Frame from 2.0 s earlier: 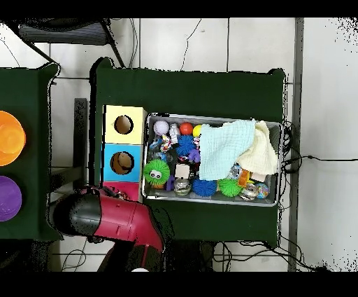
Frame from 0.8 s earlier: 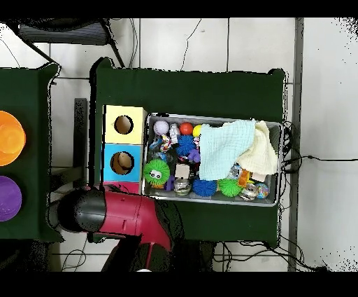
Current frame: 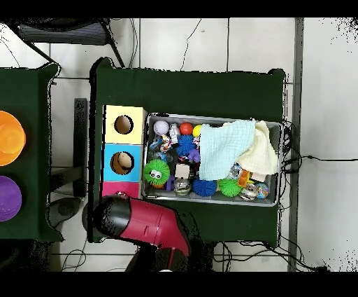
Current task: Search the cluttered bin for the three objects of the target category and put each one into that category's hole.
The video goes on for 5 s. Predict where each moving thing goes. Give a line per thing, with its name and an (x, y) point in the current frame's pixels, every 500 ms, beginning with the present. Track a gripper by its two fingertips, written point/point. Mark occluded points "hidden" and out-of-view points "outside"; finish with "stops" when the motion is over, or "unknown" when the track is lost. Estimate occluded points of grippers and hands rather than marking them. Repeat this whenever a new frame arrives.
gripper: (138, 209)/(138, 209) (132, 222)/(132, 222) (122, 217)/(122, 217) (119, 200)/(119, 200) (123, 206)/(123, 206) (117, 215)/(117, 215) (117, 226)/(117, 226) (128, 208)/(131, 209) (146, 184)/(157, 189) (164, 169)/(175, 173) (178, 149)/(189, 152)

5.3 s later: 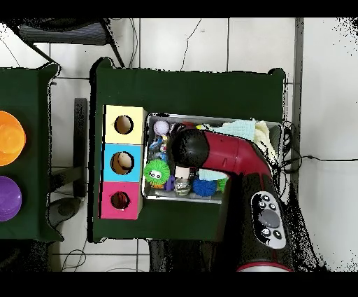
light blue cloth: (223, 147) (223, 147) (223, 147) (223, 147) (222, 149) (222, 150) (218, 155) (209, 166) (199, 180) (189, 197) (177, 192)
gripper: (187, 130)/(199, 132) (202, 114)/(214, 117) (220, 127)/(231, 129) (224, 139)/(235, 141) (222, 148)/(231, 150) (223, 149)/(224, 149) (221, 157)/(221, 157) (211, 165)/(212, 165) (197, 182)/(198, 182) (184, 201)/(185, 201) (176, 201)/(177, 201)

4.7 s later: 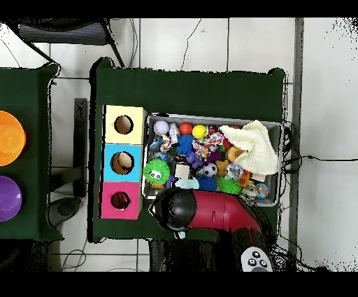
light blue cloth: (183, 203) (173, 185) (169, 159) (170, 154) stops
gripper: (180, 206)/(181, 206) (174, 189)/(175, 189) (167, 159)/(169, 159) (156, 147)/(166, 149) (148, 154)/(159, 156) (145, 161)/(157, 161) (159, 151)/(171, 153) (174, 132)/(186, 134) (194, 131)/(205, 133) (217, 135)/(228, 137) (228, 145)/(239, 147)

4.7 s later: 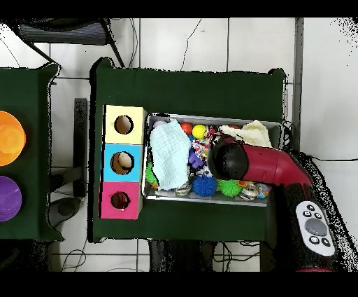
gripper: (222, 138)/(234, 141) (229, 149)/(240, 152) (231, 155)/(241, 158) (229, 159)/(239, 162) (222, 161)/(232, 165) (215, 162)/(224, 165) (211, 159)/(221, 162) (203, 159)/(213, 161) (201, 159)/(212, 161) (205, 162)/(215, 163) (208, 160)/(219, 161)

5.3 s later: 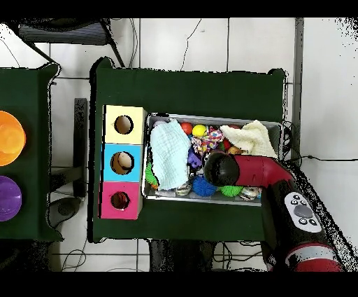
gripper: (211, 157)/(222, 157) (216, 155)/(227, 156) (223, 158)/(233, 160) (225, 163)/(236, 164) (232, 165)/(242, 167) (230, 169)/(240, 171) (222, 171)/(232, 174) (217, 170)/(227, 172) (212, 164)/(222, 166) (207, 159)/(217, 160) (212, 163)/(222, 163)

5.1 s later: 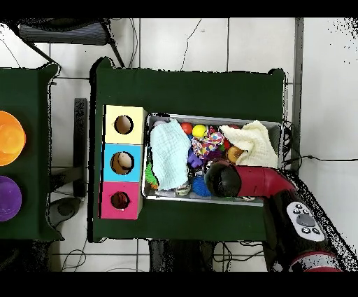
small soccer ball: hidden (208, 170) (209, 170) (210, 170) (209, 170) (207, 170) (200, 171) stops
green spiky ball: hidden hidden (225, 189) (225, 189) (225, 189) (224, 189) hidden hidden hidden hidden (229, 183)
gripper: (213, 163)/(223, 164) (220, 166)/(231, 168) (221, 169)/(232, 171) (223, 170)/(233, 172) (222, 166)/(232, 168) (218, 165)/(227, 168) (212, 165)/(216, 166) (215, 165)/(215, 165) (223, 170)/(223, 170) (218, 168)/(218, 168) (193, 181)/(193, 181)

